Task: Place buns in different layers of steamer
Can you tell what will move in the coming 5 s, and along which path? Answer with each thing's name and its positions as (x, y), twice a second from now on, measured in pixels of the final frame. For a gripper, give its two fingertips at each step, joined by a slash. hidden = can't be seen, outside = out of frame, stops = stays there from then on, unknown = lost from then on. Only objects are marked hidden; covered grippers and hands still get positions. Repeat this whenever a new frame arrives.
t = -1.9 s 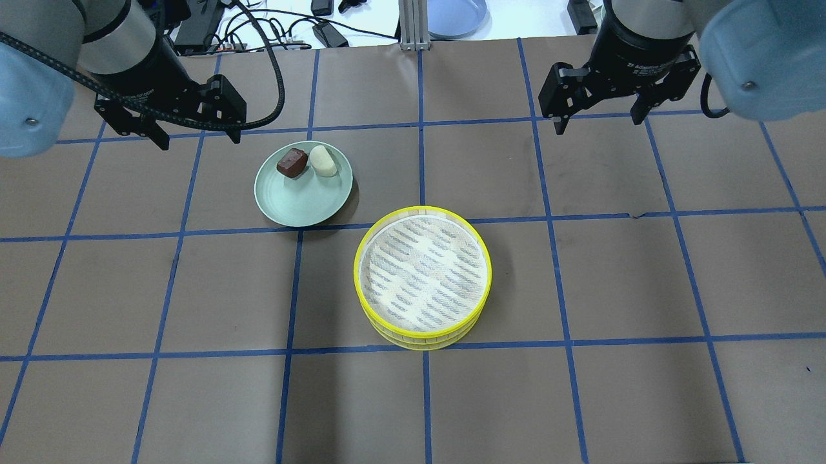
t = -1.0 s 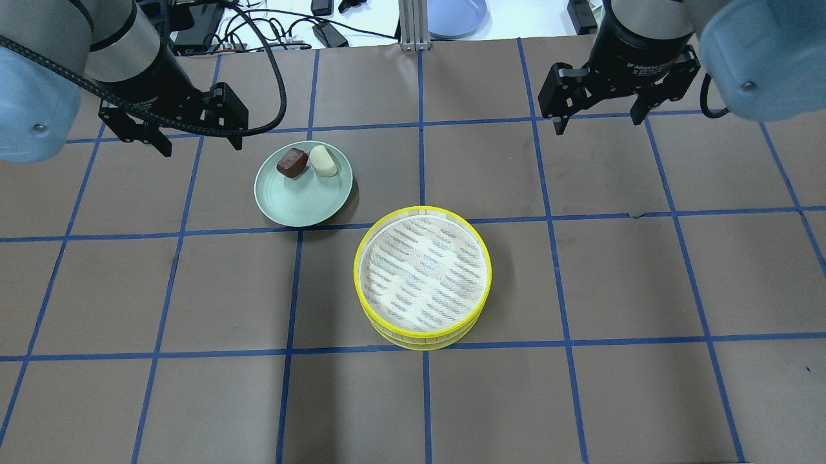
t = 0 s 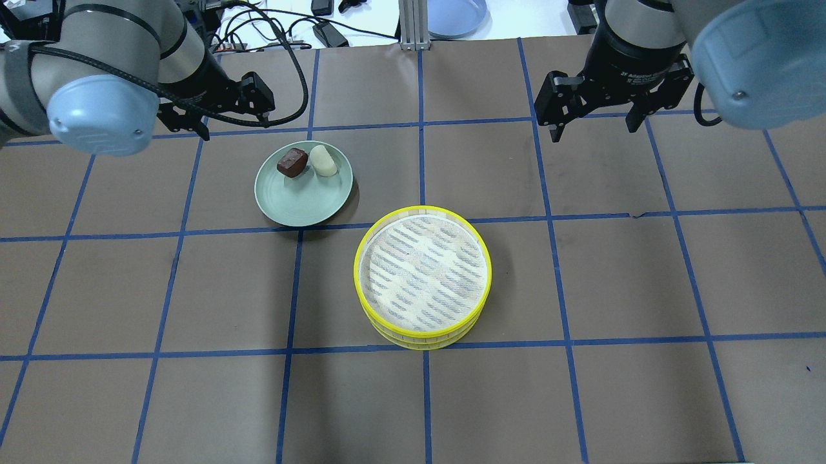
white bun: (323, 161) (323, 161) (323, 161) (323, 161) (323, 161) (318, 158) (307, 142) (320, 144) (354, 182) (393, 228) (427, 276)
yellow-rimmed steamer layer: (422, 273) (422, 273) (422, 273) (422, 273) (422, 273) (421, 286) (441, 250) (527, 221) (556, 216) (565, 217) (572, 220)
robot's left gripper: (213, 137)/(267, 124) (261, 146)/(303, 122) (291, 163)/(327, 139) (302, 175)/(336, 150) (308, 180)/(338, 157) (321, 172)/(328, 167) (315, 153)/(320, 149) (325, 154)/(329, 151) (388, 207)/(393, 204) (418, 266)/(423, 263) (420, 285)/(441, 272)
robot's right gripper: (556, 136)/(626, 128) (534, 174)/(602, 168) (495, 221)/(559, 218) (470, 274)/(524, 267) (469, 285)/(504, 279) (485, 282)/(491, 281) (508, 237)/(514, 236) (595, 197)/(601, 196) (643, 190)/(648, 189) (644, 192)/(650, 190) (643, 198)/(649, 196)

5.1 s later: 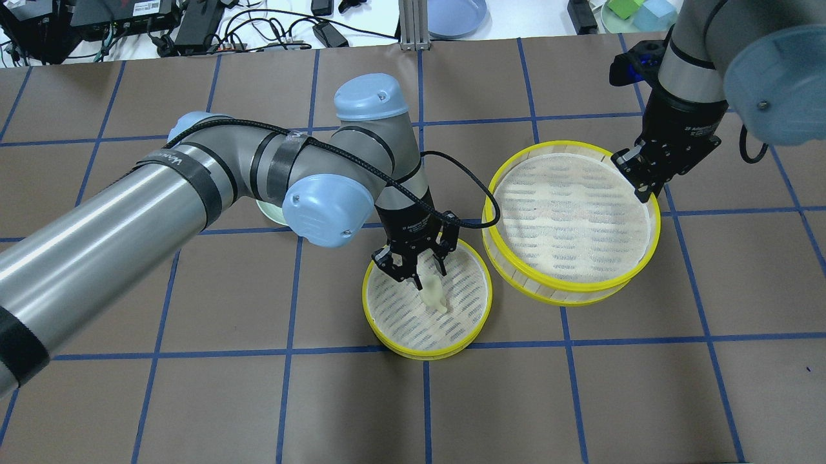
white bun: (434, 291) (411, 310) (421, 307) hidden hidden hidden hidden hidden hidden hidden hidden
brown bun: hidden hidden hidden (292, 162) (292, 162) (292, 162) (292, 162) (291, 162) (287, 157) (282, 153) (276, 151)
yellow-rimmed steamer layer: (572, 222) (560, 233) (501, 256) (442, 269) (423, 276) (423, 281) stops
robot's left gripper: (413, 284)/(444, 265) (360, 252)/(408, 229) (271, 201)/(323, 192) (243, 154)/(292, 162) (257, 148)/(300, 159) (269, 156)/(308, 169) (274, 163)/(310, 176) (287, 168)/(300, 172) (285, 161)/(292, 162) (283, 155)/(288, 156) (272, 153)/(277, 153)
robot's right gripper: (643, 200)/(648, 199) (634, 221)/(640, 220) (573, 242)/(579, 241) (498, 260)/(504, 259) (488, 265)/(494, 264) (491, 268)/(496, 268) (490, 269)/(495, 268) (494, 267)/(499, 267) (497, 273)/(502, 272) (496, 275)/(501, 274) (480, 268)/(515, 264)

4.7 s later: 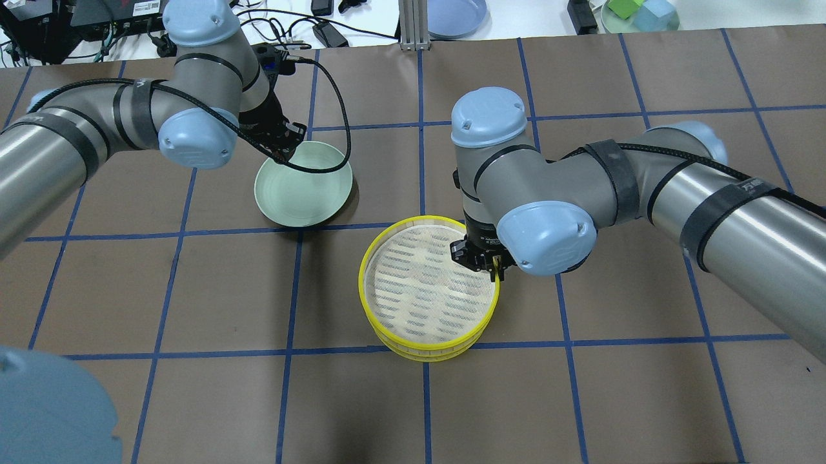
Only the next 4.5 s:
brown bun: (280, 151) (273, 152) (304, 158) (354, 187) (379, 225) (404, 264) (418, 280) (427, 287) stops
robot's left gripper: (277, 154)/(282, 155) (272, 153)/(277, 153) (305, 161)/(310, 159) (369, 200)/(374, 197) (422, 245)/(427, 242) (413, 265)/(448, 247) (392, 257)/(443, 230) (311, 190)/(367, 173) (198, 141)/(261, 140) (167, 137)/(232, 134)
robot's right gripper: (493, 276)/(503, 274) (469, 240)/(522, 233) (478, 157)/(539, 152) (551, 131)/(620, 129) (568, 122)/(635, 118) (561, 119)/(628, 114) (565, 140)/(633, 135) (563, 151)/(630, 146) stops

